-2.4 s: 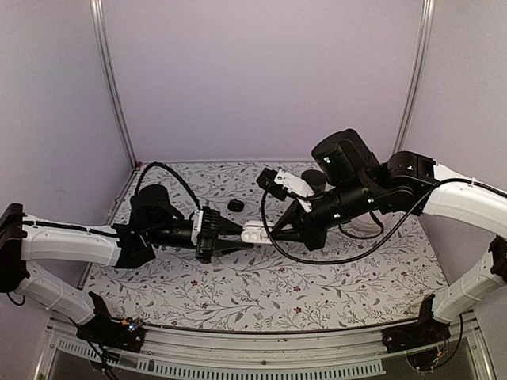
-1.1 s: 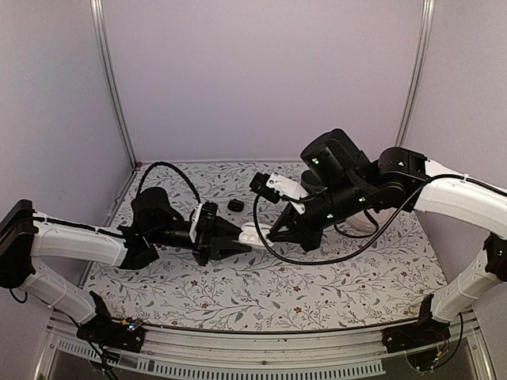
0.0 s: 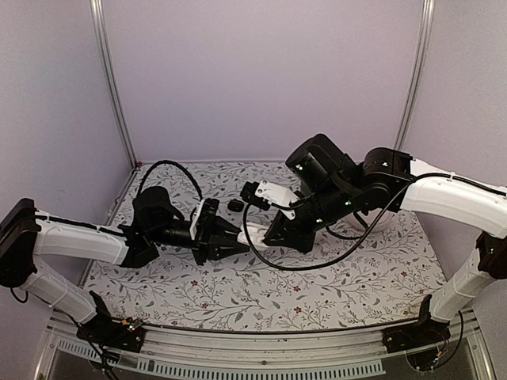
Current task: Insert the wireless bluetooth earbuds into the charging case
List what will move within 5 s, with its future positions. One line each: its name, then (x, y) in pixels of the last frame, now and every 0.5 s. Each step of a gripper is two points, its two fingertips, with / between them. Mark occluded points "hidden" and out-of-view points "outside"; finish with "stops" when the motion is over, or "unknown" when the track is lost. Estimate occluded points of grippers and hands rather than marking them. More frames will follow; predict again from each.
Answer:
white charging case: (253, 235) (252, 237) (249, 239) (248, 241) (250, 238) (252, 245) (253, 247) (253, 245) (253, 245) (253, 244) (254, 240)
robot's right gripper: (266, 241)/(268, 236) (272, 237)/(278, 225) (282, 221)/(292, 208) (252, 250)/(264, 227) (258, 230)/(273, 212) (263, 227)/(277, 209) (253, 251)/(266, 228) (255, 247)/(270, 224) (257, 242)/(271, 220) (260, 236)/(274, 217) (256, 240)/(269, 221)

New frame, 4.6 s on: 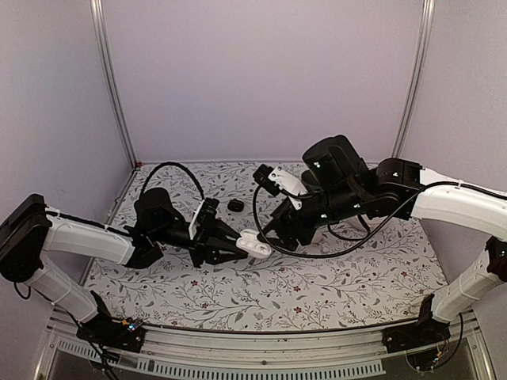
robot's right gripper: (259, 237)/(273, 218) (256, 240)/(269, 221) (296, 214)/(314, 206) (331, 249)/(342, 252) (329, 246)/(338, 249) (329, 245)/(337, 248) (325, 243)/(333, 245) (317, 245)/(326, 246) (315, 246)/(326, 247) (321, 242)/(328, 244) (315, 249)/(322, 249)

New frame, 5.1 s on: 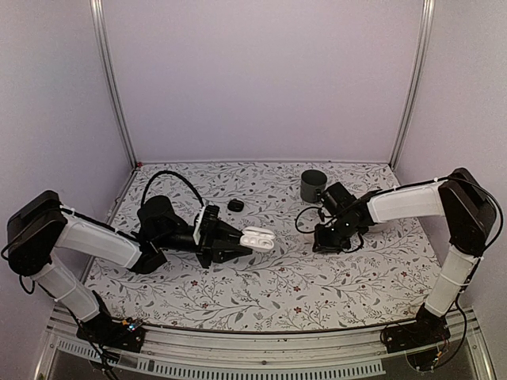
white charging case: (257, 239) (258, 239) (259, 239) (267, 238) (271, 235) stops
white earbud: hidden (318, 246) (318, 216) (305, 212) (282, 219) (269, 226) (267, 228) (267, 227) stops
robot's left gripper: (253, 242)/(252, 250) (253, 242)/(252, 250) (253, 240)/(252, 248) (263, 238)/(262, 244) (266, 236)/(265, 241) stops
robot's right gripper: (315, 249)/(322, 250) (318, 244)/(319, 244) (323, 211)/(323, 211) (311, 210)/(311, 210) (287, 216)/(287, 215) (271, 222)/(272, 222) (269, 224)/(270, 223) (269, 224)/(269, 224) (270, 223)/(271, 222) (269, 226)/(269, 226) (267, 229)/(268, 228)

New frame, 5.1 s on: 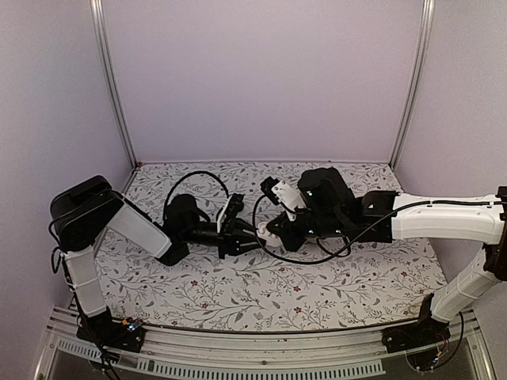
white earbud: (263, 229) (263, 229) (262, 230) (262, 230) (261, 231) hidden (258, 229) (257, 237) stops
robot's left gripper: (265, 237)/(265, 242) (265, 235)/(264, 241) (265, 236)/(265, 242) (265, 236)/(265, 242) (264, 235)/(265, 241) (265, 227)/(266, 233) (258, 232)/(258, 240) (258, 237)/(258, 246) stops
robot's right gripper: (267, 229)/(268, 229) (267, 230)/(267, 230) (266, 232)/(267, 231) (264, 235)/(267, 232) (262, 238)/(264, 236) (257, 250)/(260, 247) (293, 209)/(299, 203) (288, 232)/(294, 224) (285, 236)/(291, 228) (281, 241)/(285, 235) (275, 247)/(279, 241)

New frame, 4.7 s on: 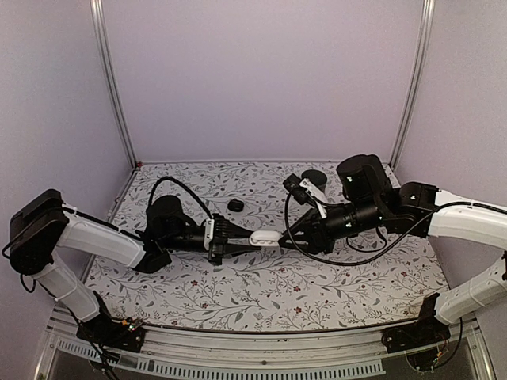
white charging case: (265, 238) (264, 233) (265, 227) (270, 224) (273, 224) stops
white earbud: (259, 241) (258, 234) (257, 229) hidden hidden hidden hidden hidden hidden (270, 225) (270, 224)
robot's left gripper: (261, 239)/(260, 248) (263, 236)/(262, 245) (263, 231)/(262, 239) (267, 226)/(267, 233) stops
robot's right gripper: (279, 244)/(283, 238) (266, 246)/(271, 240) (263, 234)/(269, 228) (265, 226)/(272, 223) (267, 222)/(274, 221) (266, 217)/(268, 217) (267, 219)/(269, 219) (269, 219)/(270, 219) (268, 226)/(268, 226) (277, 207)/(279, 207) (282, 206)/(284, 206)

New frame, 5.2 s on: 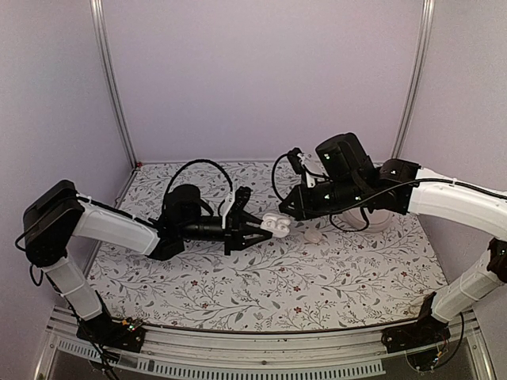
white charging case: (276, 225) (275, 225) (274, 225) (273, 225) (272, 224) (274, 222) (274, 222) (271, 223) (272, 222) (273, 232) (272, 245)
robot's left gripper: (269, 228)/(270, 234) (269, 227)/(270, 233) (269, 228)/(270, 235) (268, 228)/(269, 234) (267, 228)/(268, 234) (268, 224)/(269, 230) (269, 225)/(269, 232) (266, 220)/(266, 225) (265, 225)/(265, 229) (272, 240)/(274, 240) (259, 235)/(274, 232)
robot's right gripper: (280, 208)/(282, 208) (271, 216)/(275, 216) (271, 216)/(274, 216) (268, 217)/(272, 217) (267, 221)/(270, 221) (288, 193)/(293, 193) (273, 206)/(281, 204) (268, 212)/(274, 209) (268, 219)/(275, 216) (311, 208)/(323, 210) (317, 205)/(333, 208)

